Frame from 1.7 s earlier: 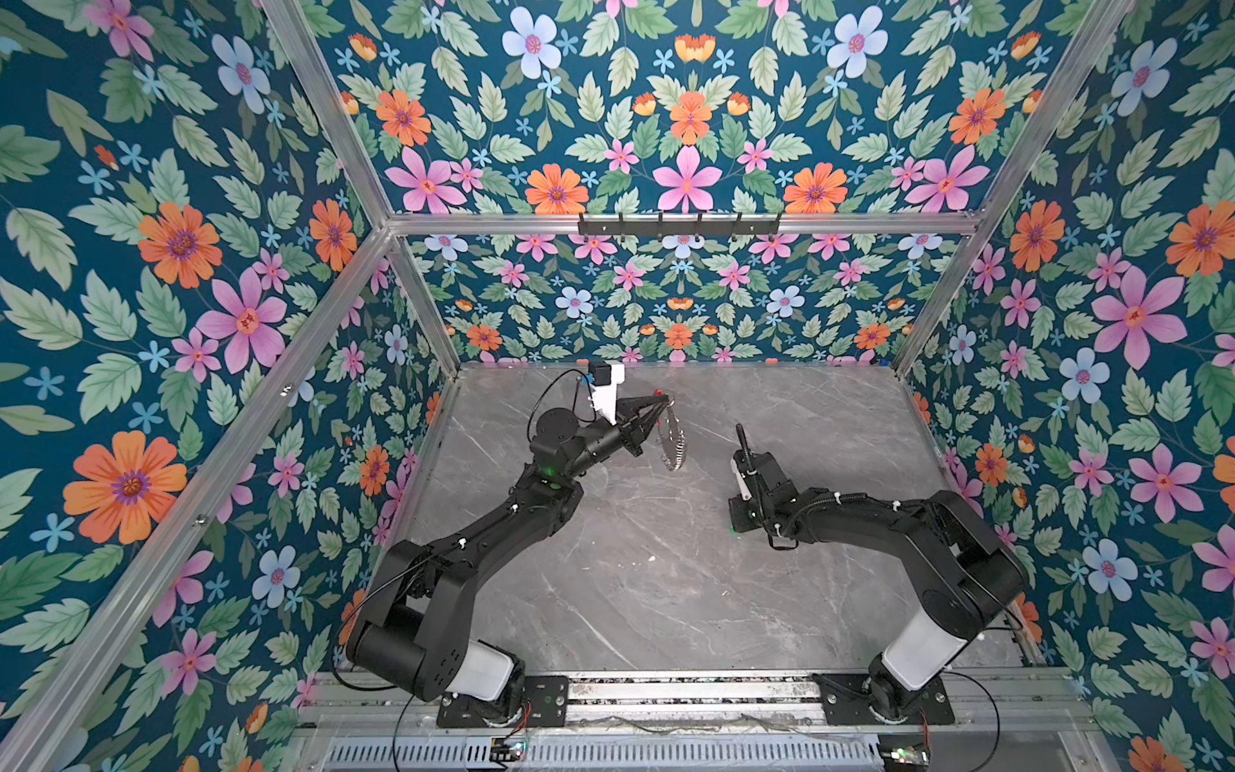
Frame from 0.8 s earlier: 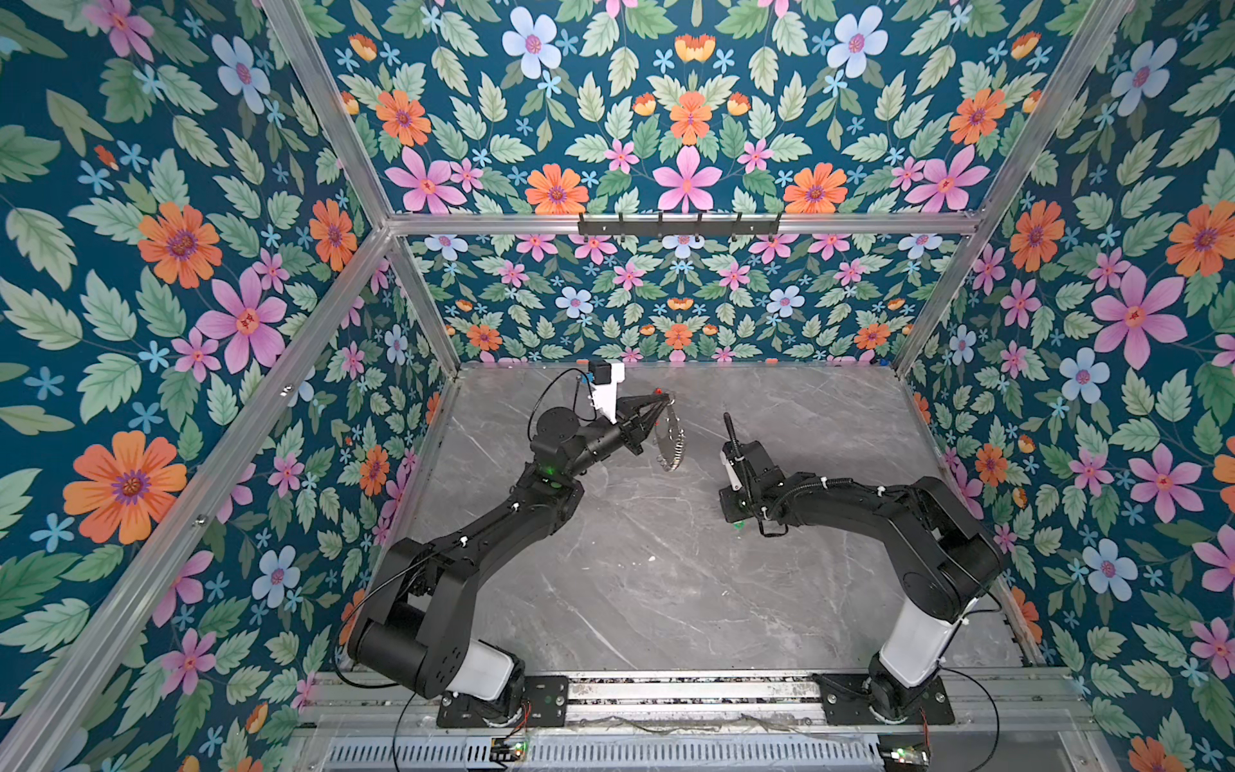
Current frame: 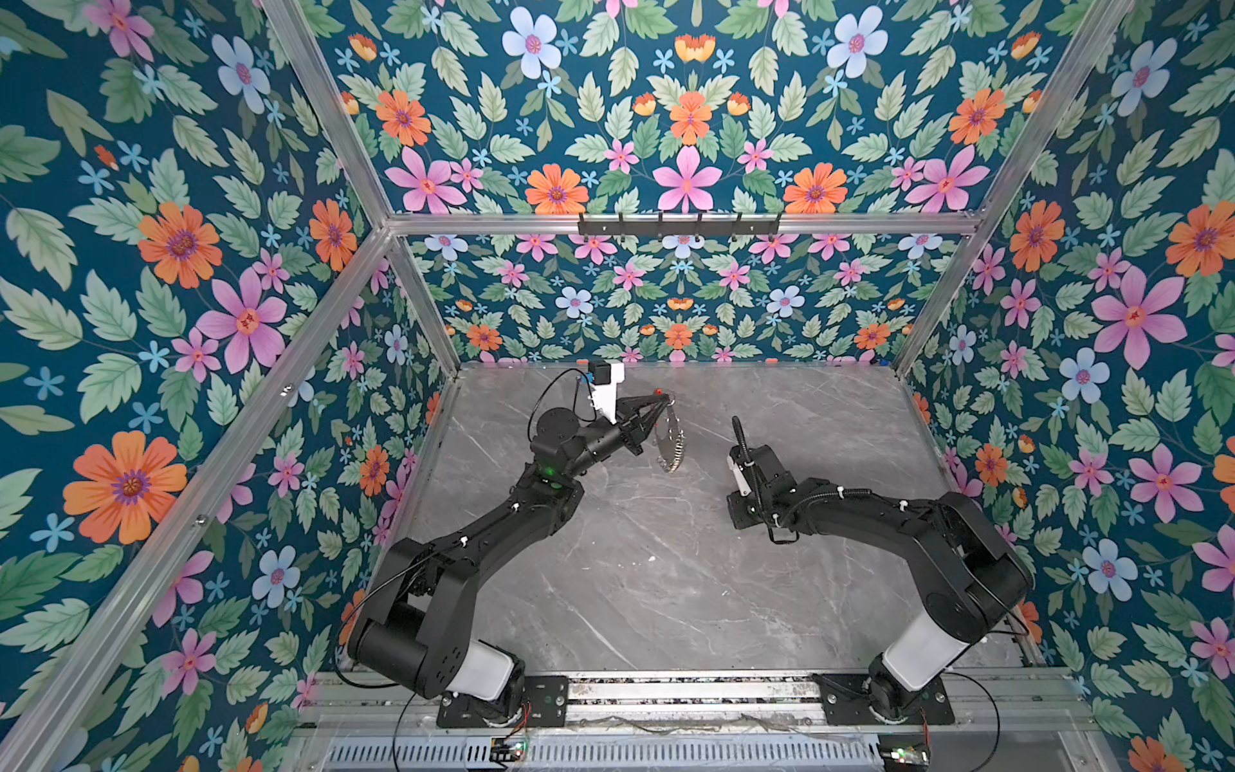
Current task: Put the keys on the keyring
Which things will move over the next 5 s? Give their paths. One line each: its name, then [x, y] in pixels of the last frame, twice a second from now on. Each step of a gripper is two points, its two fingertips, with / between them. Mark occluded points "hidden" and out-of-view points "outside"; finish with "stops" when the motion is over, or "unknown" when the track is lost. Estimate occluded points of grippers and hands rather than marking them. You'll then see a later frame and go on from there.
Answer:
robot's right gripper: [733, 508]/[741, 506] [732, 509]/[737, 507] [731, 504]/[731, 504] [735, 505]/[735, 505] [730, 508]/[733, 507] [729, 508]/[733, 507] [728, 506]/[732, 505] [728, 504]/[732, 502] [726, 505]/[730, 504] [728, 504]/[728, 504] [732, 465]/[732, 465]

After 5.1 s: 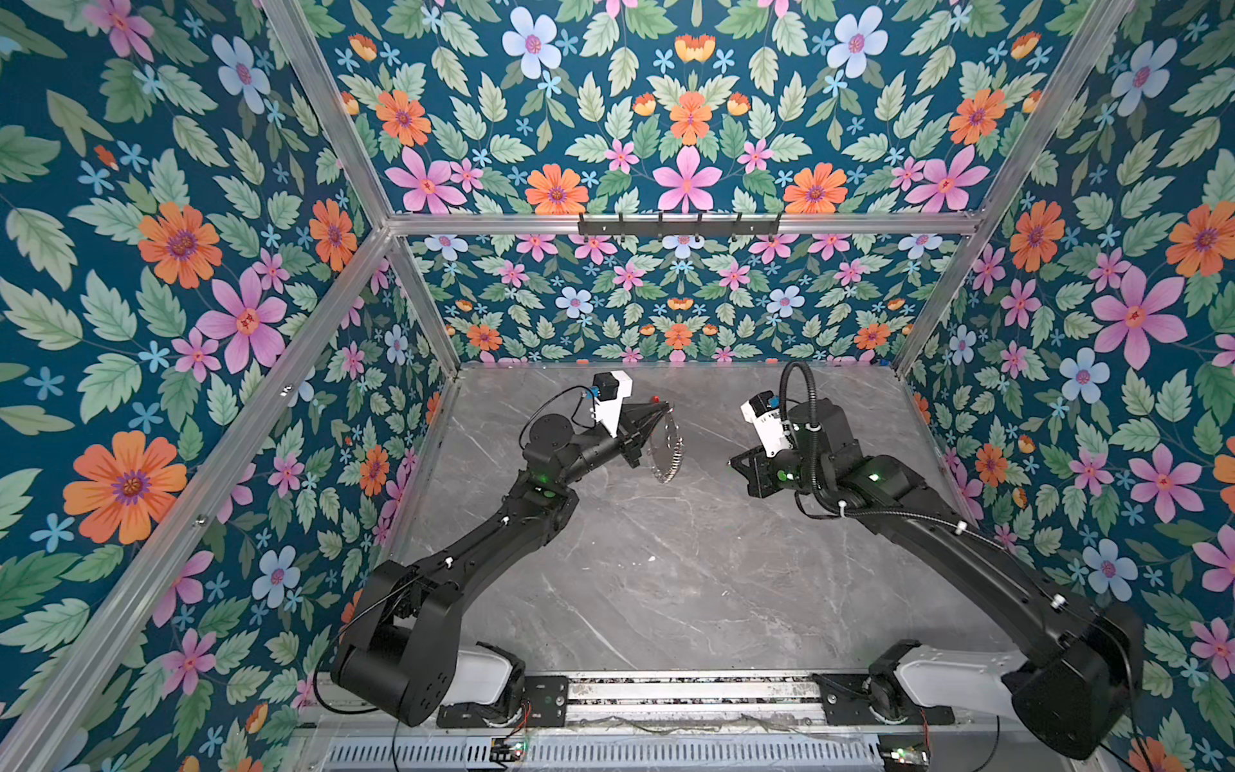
large metal keyring: [666, 446] [687, 454] [700, 463] [697, 465] [693, 471] [704, 471] [702, 467] [693, 465] [697, 468] [696, 449] [693, 434]
key with green tag: hidden [712, 473] [708, 455] [706, 446] [704, 446] [706, 446] [707, 444] [710, 444] [702, 441] [702, 426] [700, 418]
key with red tag: [654, 401] [671, 411] [683, 421] [690, 421] [699, 424] [710, 423] [702, 423] [691, 421] [699, 420] [701, 404] [706, 392]
robot's left gripper: [669, 407]/[669, 407] [683, 417]/[683, 417] [692, 428]/[692, 428] [699, 429]/[699, 429] [702, 430]/[702, 430] [703, 432]/[703, 432] [704, 431]/[704, 432] [704, 431]/[704, 431] [703, 429]/[703, 429] [696, 410]/[696, 410] [692, 391]/[692, 391]
robot's right gripper: [732, 463]/[732, 463] [715, 459]/[715, 459] [706, 442]/[706, 442] [707, 433]/[707, 433] [706, 433]/[706, 433] [709, 434]/[709, 434] [709, 433]/[709, 433] [708, 430]/[708, 430] [712, 431]/[712, 431] [705, 418]/[705, 418] [700, 409]/[700, 409]

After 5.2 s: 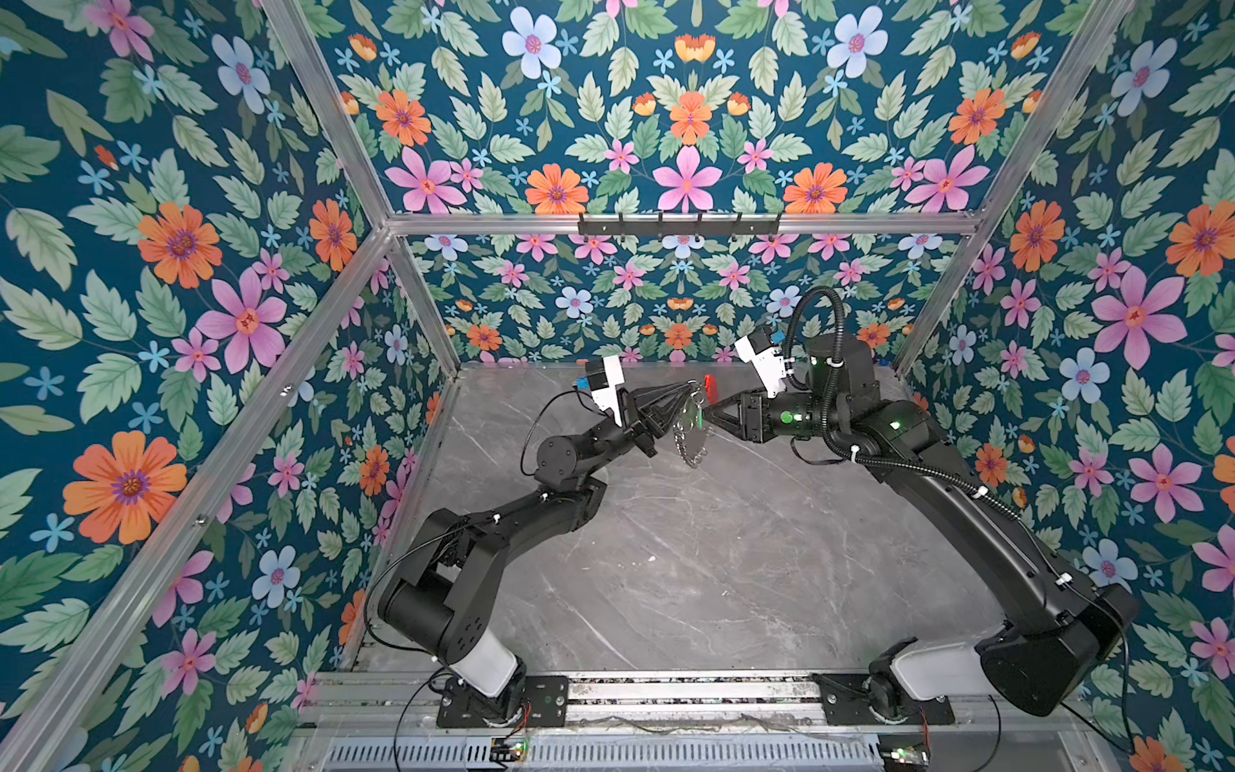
large metal keyring: [691, 427] [684, 421] [677, 411] [679, 407] [679, 406] [681, 410] [685, 440] [693, 461] [688, 458] [687, 455] [691, 434]
key with green tag: [699, 415] [693, 397] [691, 390] [693, 386] [690, 386] [691, 388] [698, 422] [704, 444] [701, 439] [700, 440] [696, 417]
key with red tag: [708, 386] [691, 378] [687, 380] [689, 388] [686, 387] [687, 388] [707, 419] [712, 440] [709, 435] [710, 436] [689, 397]
robot's left gripper: [690, 385]/[690, 386] [689, 376]/[689, 376] [684, 365]/[684, 365] [685, 361]/[685, 361] [685, 360]/[685, 360] [685, 362]/[685, 362] [676, 378]/[680, 387] [688, 406]/[689, 414] [692, 409]/[693, 416] [693, 415]/[693, 415] [690, 396]/[690, 397]
robot's right gripper: [705, 413]/[713, 410] [714, 389]/[721, 386] [698, 368]/[703, 367] [693, 364]/[696, 364] [690, 362]/[692, 362] [690, 364]/[690, 364] [696, 398]/[696, 398] [700, 422]/[700, 422] [696, 417]/[696, 417] [696, 415]/[696, 415] [704, 401]/[712, 394]

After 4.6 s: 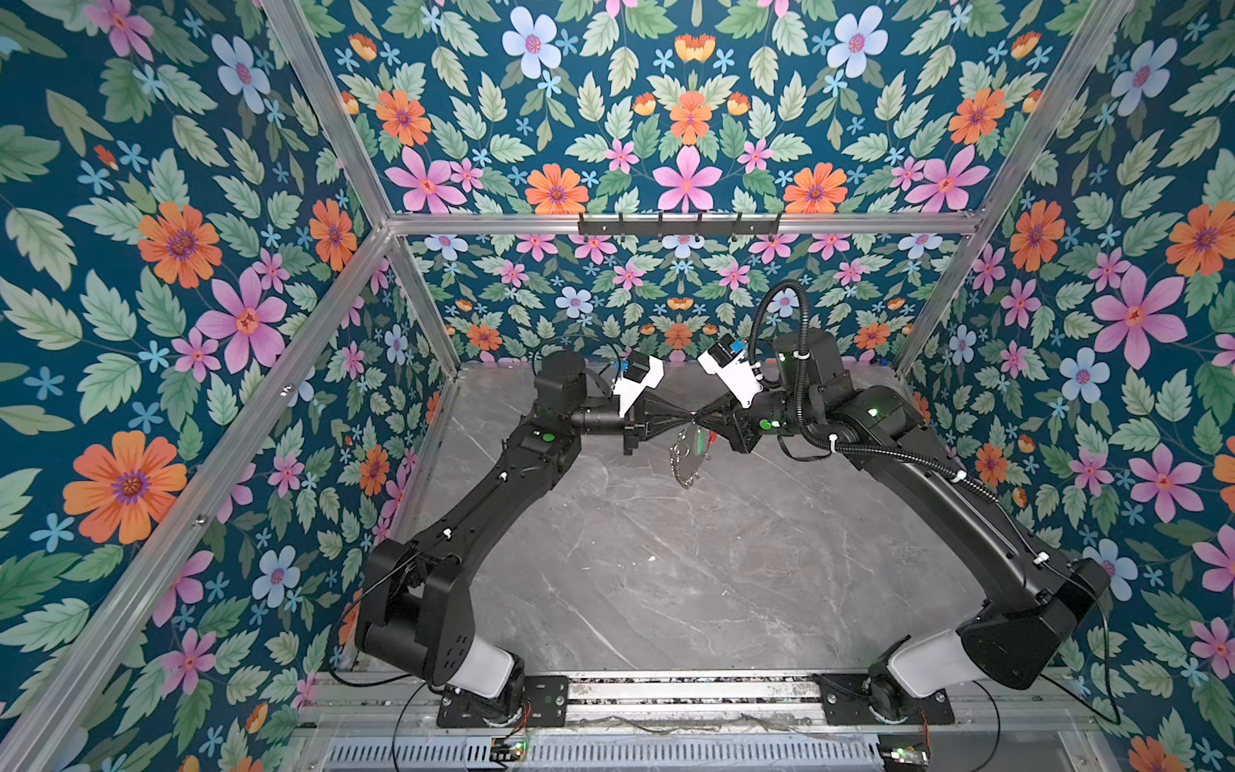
large metal keyring: [687, 454] [693, 427] [686, 425] [680, 423] [671, 419] [680, 418] [687, 416] [675, 413] [673, 412] [685, 425] [694, 443]
key with green tag: [700, 440] [695, 409] [695, 409] [692, 409] [685, 404] [689, 402] [694, 400] [690, 394] [689, 394] [696, 405] [705, 426]
key with red tag: [710, 436] [681, 382] [693, 381] [697, 382] [690, 381] [685, 376] [685, 374] [685, 376] [685, 381] [700, 398] [712, 422]
robot's left gripper: [691, 417]/[691, 417] [690, 394]/[690, 394] [689, 390]/[689, 390] [686, 385]/[686, 385] [683, 377]/[683, 377] [682, 374]/[682, 374] [682, 372]/[682, 373] [683, 371]/[683, 371] [684, 370]/[684, 370] [682, 370]/[683, 373] [689, 387]/[690, 390]
robot's right gripper: [696, 417]/[699, 414] [700, 399]/[708, 393] [700, 391]/[700, 391] [699, 393]/[699, 393] [687, 386]/[688, 385] [700, 383]/[706, 379] [700, 374]/[704, 370] [691, 374]/[692, 373] [687, 370]/[689, 369] [689, 371]/[689, 371] [703, 412]/[703, 412]

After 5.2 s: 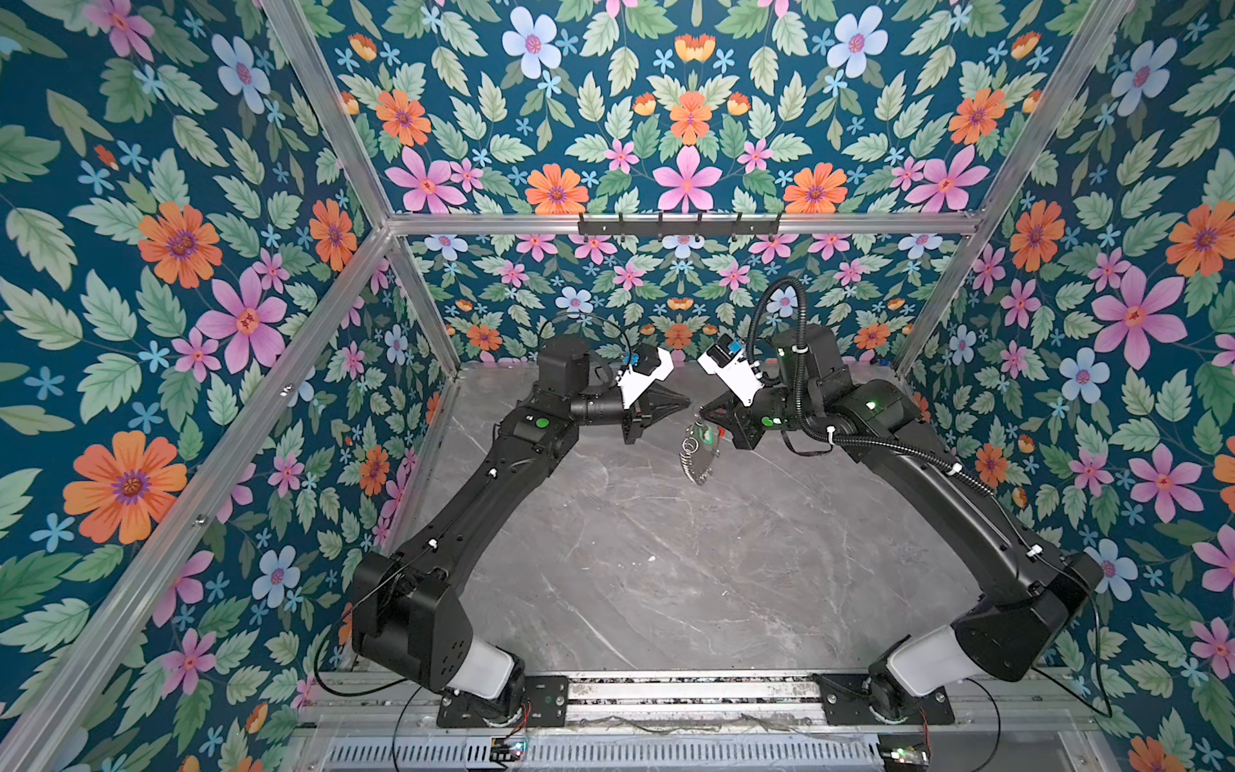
large metal keyring: [697, 450] [685, 446] [689, 450] [690, 445] [681, 445] [682, 450] [689, 451] [696, 446] [684, 433] [678, 424] [673, 415]
key with green tag: [708, 436] [699, 432] [702, 434] [705, 435] [705, 435] [701, 436] [696, 432] [702, 426] [693, 411] [688, 401] [682, 392]
key with red tag: [714, 432] [704, 428] [712, 432] [712, 433] [720, 437] [713, 436] [701, 426] [689, 416] [681, 407] [684, 399] [686, 391]
robot's left gripper: [690, 402]/[691, 405] [698, 411]/[699, 414] [699, 414]/[699, 414] [696, 407]/[698, 417] [687, 393]/[690, 406] [689, 395]/[692, 407] [692, 405]/[693, 407] [691, 405]/[691, 405] [686, 381]/[686, 381] [680, 370]/[680, 370] [681, 366]/[681, 366]
robot's right gripper: [702, 413]/[702, 413] [699, 414]/[699, 414] [699, 415]/[699, 415] [701, 411]/[701, 411] [698, 414]/[698, 414] [696, 412]/[696, 412] [694, 410]/[694, 410] [700, 415]/[710, 404] [700, 389]/[705, 384] [693, 383]/[695, 380] [690, 380]/[690, 380]

